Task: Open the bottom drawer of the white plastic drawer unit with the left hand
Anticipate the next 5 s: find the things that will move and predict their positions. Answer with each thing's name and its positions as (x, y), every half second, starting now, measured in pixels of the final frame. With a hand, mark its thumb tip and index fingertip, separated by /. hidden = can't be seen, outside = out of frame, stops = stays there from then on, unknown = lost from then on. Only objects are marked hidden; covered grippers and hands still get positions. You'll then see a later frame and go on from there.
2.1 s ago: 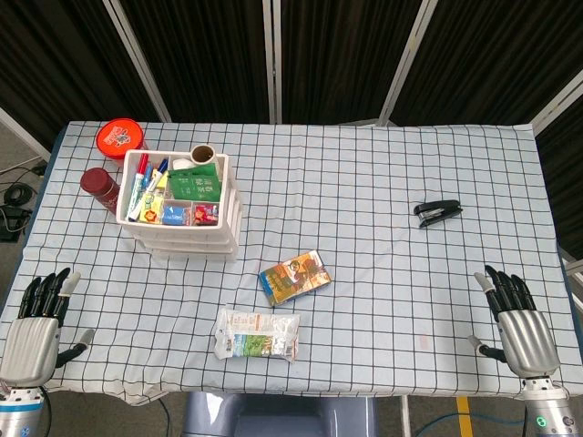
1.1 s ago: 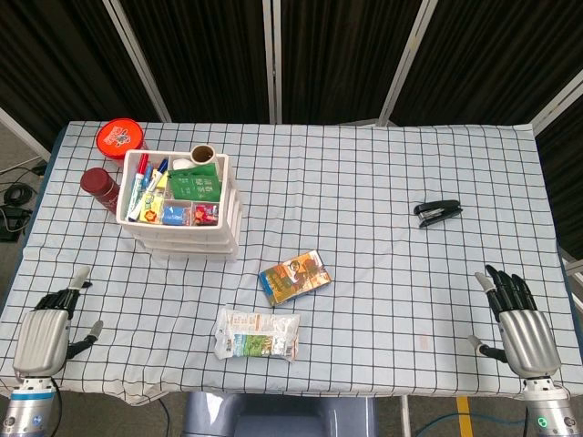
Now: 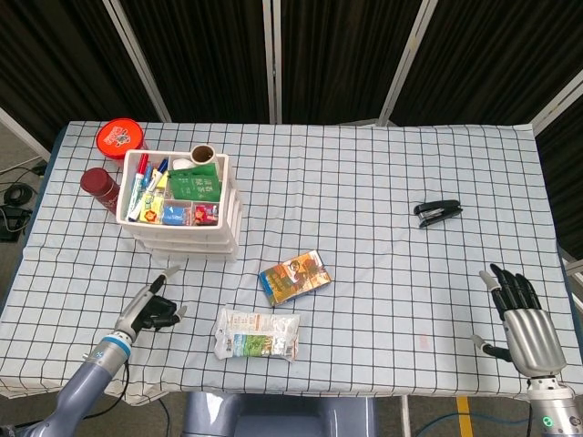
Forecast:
clear plastic drawer: (194, 233) (194, 233) (194, 233) (194, 233) (194, 233) (195, 233) (197, 235) (198, 245) (198, 251) stops
left robot hand: (185, 308)/(178, 268) (191, 297)/(184, 263) (199, 294)/(193, 263) (205, 291)/(199, 261) (209, 290)/(203, 260) (214, 288)/(206, 258) (218, 290)/(210, 260) (216, 301)/(213, 272) (202, 309)/(202, 277) (179, 312)/(182, 275) (163, 302)/(165, 264)

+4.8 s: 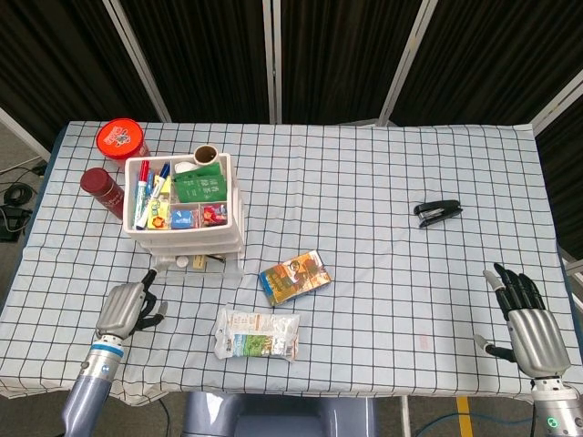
clear plastic drawer: (198, 251) (198, 251) (198, 251) (198, 268) (198, 275) stops
small yellow eraser: (199, 261) (199, 261) (199, 261) (198, 279) (198, 287) (198, 288) (198, 288) (198, 288) (198, 288) hidden hidden
small white round cap: (182, 261) (182, 261) (182, 261) (182, 279) (182, 287) (182, 287) (182, 287) (182, 287) hidden hidden hidden
black and silver staple remover: (216, 254) (216, 254) (216, 254) (217, 268) (218, 275) stops
left robot hand: (166, 303)/(168, 263) (161, 302)/(163, 265) (167, 302)/(169, 268) (169, 306)/(173, 285) (170, 308)/(176, 286) (165, 309)/(173, 271) (159, 308)/(174, 264) (164, 303)/(184, 268) (179, 298)/(198, 273) (201, 297)/(216, 278) (210, 297)/(220, 280)
right robot hand: (476, 336)/(485, 271) (476, 337)/(484, 272) (476, 336)/(486, 271) (477, 336)/(486, 271) (477, 336)/(486, 271) (476, 336)/(485, 272) (477, 336)/(485, 271) (478, 335)/(487, 270) (480, 332)/(490, 268) (486, 327)/(498, 262) (493, 320)/(508, 256)

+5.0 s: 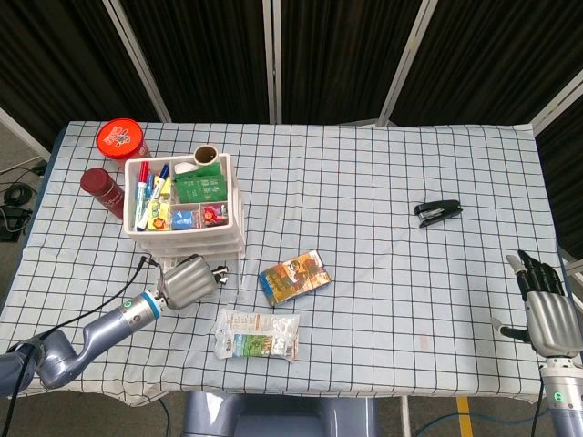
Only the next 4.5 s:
small yellow eraser: hidden hidden hidden hidden hidden hidden hidden (138, 285) (111, 275) (113, 259)
left robot hand: (210, 297)/(220, 280) (207, 297)/(216, 280) (203, 295)/(211, 281) (200, 294)/(207, 281) (199, 296)/(206, 284) (198, 294)/(206, 282) (186, 293)/(196, 280) (138, 291)/(144, 276) (108, 280)/(112, 266) (116, 280)/(118, 252)
right robot hand: (493, 320)/(508, 256) (497, 317)/(515, 253) (497, 315)/(516, 251) (496, 315)/(516, 251) (495, 316)/(514, 253) (495, 317)/(512, 254) (490, 322)/(506, 258) (486, 327)/(500, 263) stops

